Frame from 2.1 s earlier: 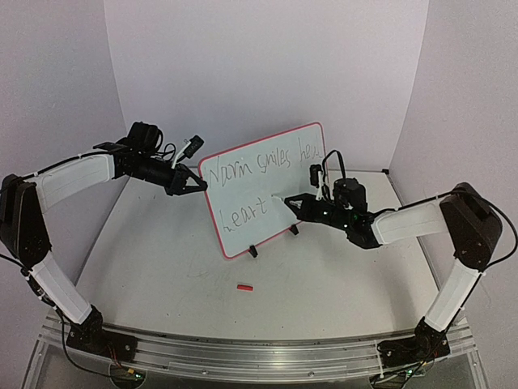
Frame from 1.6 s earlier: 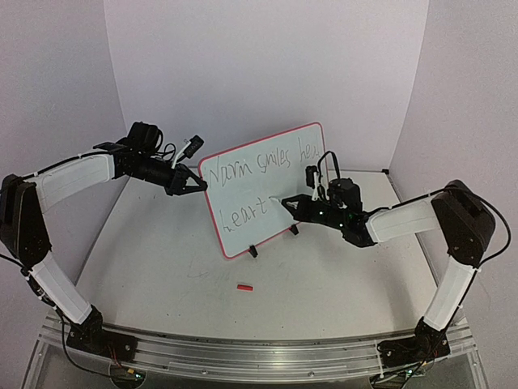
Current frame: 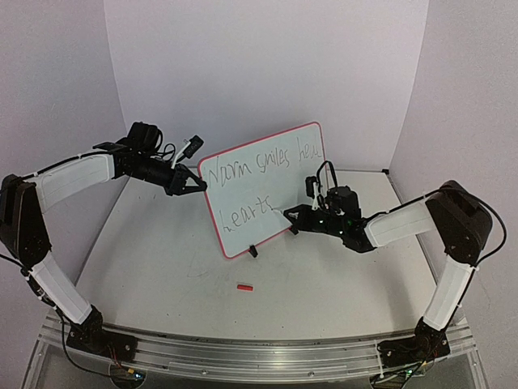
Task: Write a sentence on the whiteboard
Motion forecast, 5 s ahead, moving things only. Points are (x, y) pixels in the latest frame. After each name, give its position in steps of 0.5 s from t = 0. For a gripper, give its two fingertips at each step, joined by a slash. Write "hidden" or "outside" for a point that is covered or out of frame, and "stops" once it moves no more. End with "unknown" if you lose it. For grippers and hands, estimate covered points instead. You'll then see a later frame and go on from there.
white marker pen: (291, 214) (291, 216) (294, 215) (298, 212) (304, 208) (309, 203) (318, 218) (328, 232) (335, 244) (334, 251) (333, 253)
left gripper: (206, 188)/(206, 183) (206, 188)/(206, 183) (206, 188)/(206, 183) (206, 188)/(205, 183) (205, 189)/(204, 185) (204, 190)/(203, 186) (206, 219)/(206, 213) (208, 247)/(208, 241) (215, 273)/(217, 266) (244, 290)/(247, 284) (251, 300)/(254, 293)
right gripper: (283, 214)/(283, 211) (283, 216)/(283, 213) (285, 215)/(286, 211) (290, 212)/(291, 209) (296, 208)/(296, 204) (302, 203)/(302, 200) (312, 218)/(312, 215) (322, 233)/(322, 230) (329, 246)/(329, 243) (328, 252)/(329, 249) (328, 255)/(329, 252)

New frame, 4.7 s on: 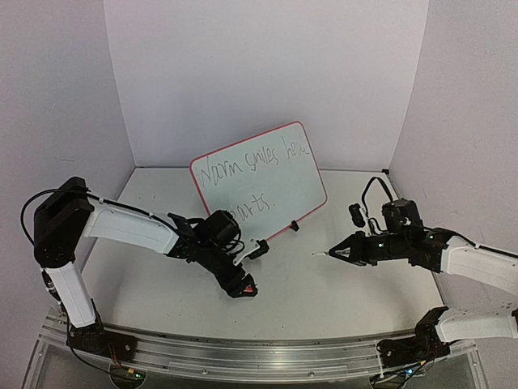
white marker pen: (333, 253) (333, 254) (333, 254) (330, 259) (315, 275) (314, 286) (313, 291) (309, 297) (306, 298) (304, 300) (303, 302)
red marker cap: (245, 289) (246, 289) (248, 293) (253, 295) (269, 302) (279, 310) (281, 311) stops
left gripper: (253, 296)/(257, 290) (249, 301)/(253, 294) (248, 303)/(251, 296) (248, 301)/(251, 295) (265, 307)/(266, 302) (274, 316)/(275, 310) (276, 317)/(277, 311) (278, 316)/(278, 310) stops
right gripper: (328, 254)/(329, 251) (328, 255)/(329, 252) (328, 255)/(329, 252) (325, 261)/(325, 257) (314, 276)/(313, 273) (315, 287)/(313, 283) (314, 292)/(313, 288) (312, 297)/(310, 293) (310, 298)/(308, 294) (308, 300)/(306, 296) (304, 303)/(302, 299)

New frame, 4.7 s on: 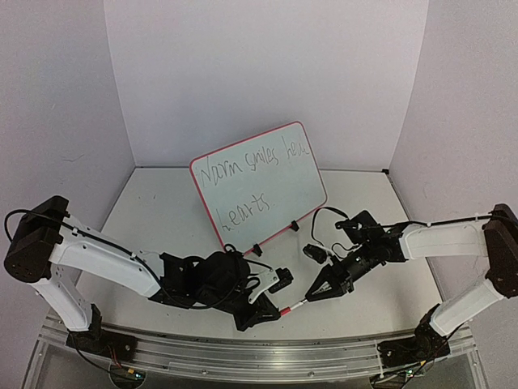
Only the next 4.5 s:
white marker pen: (303, 301) (303, 302) (303, 303) (303, 302) (303, 302) (302, 300) (307, 289) (315, 270) (304, 280) (304, 280)
red marker cap: (283, 312) (284, 313) (285, 313) (285, 313) (284, 313) (283, 312) (289, 298) (297, 269) (287, 269) (287, 269)
left gripper: (279, 318)/(279, 313) (280, 319)/(281, 314) (281, 320)/(282, 314) (281, 319)/(281, 314) (281, 319)/(281, 313) (280, 317)/(280, 312) (272, 304)/(274, 298) (226, 268)/(231, 257) (175, 241)/(177, 223) (147, 217)/(143, 196)
right gripper: (307, 301)/(305, 297) (303, 304)/(301, 300) (300, 306)/(297, 302) (298, 306)/(296, 302) (298, 306)/(295, 302) (297, 305)/(295, 301) (301, 293)/(299, 289) (327, 259)/(317, 253) (357, 235)/(340, 225) (379, 216)/(372, 206)

